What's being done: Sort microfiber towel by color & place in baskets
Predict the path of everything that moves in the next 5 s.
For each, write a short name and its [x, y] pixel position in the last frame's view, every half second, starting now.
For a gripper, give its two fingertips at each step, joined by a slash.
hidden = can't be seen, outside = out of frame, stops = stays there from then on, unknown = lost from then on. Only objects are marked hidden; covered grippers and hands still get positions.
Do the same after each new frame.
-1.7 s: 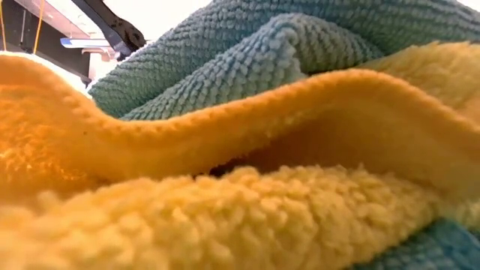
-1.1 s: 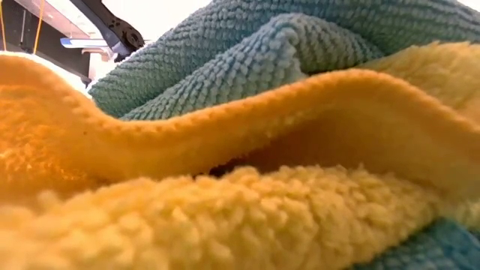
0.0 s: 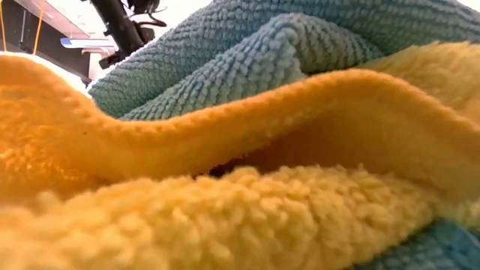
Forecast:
light blue waffle-textured towel: [274, 56] [274, 56] [274, 56] [274, 56] [274, 56] [274, 56] [274, 50] [224, 46] [168, 66] [130, 99] [91, 131]
robot's left gripper: [150, 87]/[162, 84] [192, 49]/[199, 42] [201, 34]/[205, 22] [212, 19]/[211, 2] [244, 18]/outside [247, 105]/[238, 94] [232, 170]/[226, 171] [216, 20]/[216, 20] outside [69, 45]/[69, 45] [60, 122]/[60, 122]
robot's right gripper: [272, 55]/[280, 63] [303, 79]/[312, 83] [345, 91]/[348, 92] [363, 80]/[365, 88] [367, 73]/[367, 81] [368, 73]/[367, 82] [371, 76]/[368, 82] [371, 76]/[367, 82] [368, 73]/[364, 80] [349, 68]/[350, 74] [344, 68]/[349, 74]

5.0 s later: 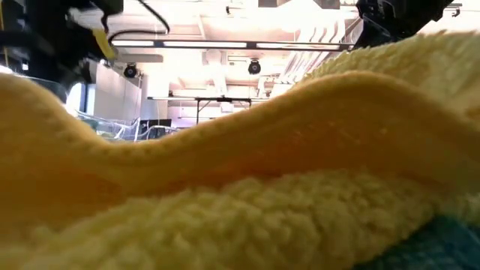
robot's left gripper: [60, 122]/[60, 122] [76, 146]/[73, 146] [86, 111]/[78, 109] [62, 102]/[54, 98] [45, 154]/[34, 155] [42, 141]/[32, 142] [74, 79]/[70, 71] [81, 66]/[80, 58] [82, 66]/[80, 58] stops
robot's right gripper: [344, 68]/[349, 74] [343, 67]/[348, 74] [343, 67]/[348, 74] [343, 67]/[348, 74] [342, 67]/[348, 74] [342, 67]/[348, 74] [341, 66]/[348, 74] [401, 101]/[402, 101] [449, 131]/[458, 128] [457, 158]/outside outside

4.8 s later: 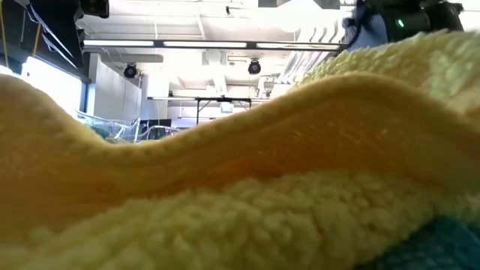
yellow microfiber towel: hidden hidden hidden [297, 80] [267, 84] [244, 85] [239, 71] [225, 78] [160, 78] [144, 92] [144, 110]
robot's left gripper: [82, 66]/[80, 58] [109, 60]/[108, 54] [172, 36]/[172, 29] [221, 27]/[226, 20] [225, 26]/[233, 15] [227, 26]/[237, 10] [243, 63]/[254, 51] [239, 60]/[239, 59] [163, 62]/[163, 62] [135, 87]/[135, 87] [148, 105]/[148, 105]
robot's right gripper: [475, 193]/outside [476, 162]/[478, 161] [362, 58]/[362, 58] [325, 63]/[325, 63] [281, 55]/[281, 55] [262, 63]/[262, 63] [254, 40]/[254, 40] [260, 50]/[260, 53] [265, 58]/[269, 66] stops

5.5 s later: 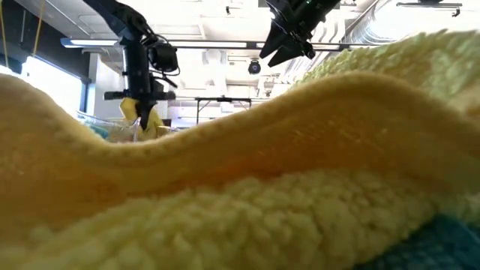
yellow microfiber towel: [143, 128] [146, 133] [146, 133] [149, 130] [149, 131] [149, 134] [152, 139] [152, 138] [152, 141] stops
robot's left gripper: [142, 129]/[142, 129] [150, 139]/[151, 139] [148, 140]/[157, 139] [152, 118]/[162, 116] [129, 103]/[141, 101] [125, 130]/[137, 131] [133, 154]/[145, 156] [136, 133]/[148, 132] [122, 132]/[134, 134] [118, 155]/[130, 157] [125, 122]/[137, 122]
robot's right gripper: [263, 58]/[270, 66] [263, 58]/[270, 66] [277, 70]/[282, 76] [294, 120]/[298, 126] [297, 127]/[301, 134] [293, 125]/[297, 132] stops

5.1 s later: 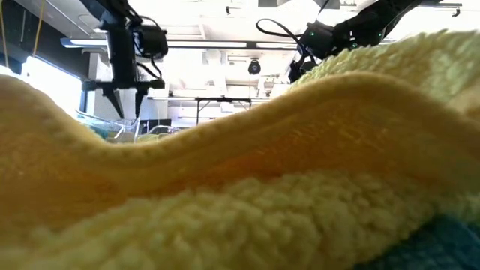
teal microfiber towel: hidden hidden hidden hidden hidden hidden hidden hidden [233, 115] [181, 46] [113, 39]
robot's left gripper: [125, 118]/[137, 118] [155, 103]/[166, 100] [185, 84]/[192, 81] [193, 81]/[197, 76] [195, 78]/[197, 72] [205, 87]/[210, 81] [229, 115]/[237, 113] [235, 156]/[242, 156] [237, 83]/[237, 83] outside outside
robot's right gripper: [292, 124]/[296, 131] [292, 127]/[296, 132] [312, 112]/[318, 117] [344, 80]/[355, 90] [407, 87]/[416, 94] [423, 113]/[429, 116] [408, 141]/[409, 142] [374, 123]/[374, 124] [365, 122]/[365, 122] [345, 99]/[345, 99] [345, 114]/[345, 115]

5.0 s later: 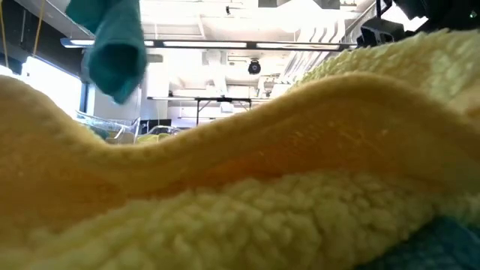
teal microfiber towel: [113, 39] [95, 75] [84, 93] [85, 91] [95, 110] [103, 130] [103, 135] [103, 131] stops
robot's left gripper: outside [79, 54]/[79, 54] [66, 53]/[66, 53] [97, 43]/[97, 43] [106, 90]/[106, 90] [104, 139]/[104, 139] [96, 150]/[102, 149] [95, 130]/[105, 130] [116, 79]/[120, 79] [116, 74]/[119, 74] [125, 72]/[130, 71]
robot's right gripper: [345, 114]/[345, 115] [334, 118]/[335, 119] [334, 119]/[334, 119] [329, 121]/[329, 122] [327, 122]/[328, 123] [329, 123]/[329, 123] [333, 123]/[333, 123] [329, 122]/[330, 123] [310, 97]/[310, 98] [296, 62]/[303, 67] [362, 115]/[378, 114]

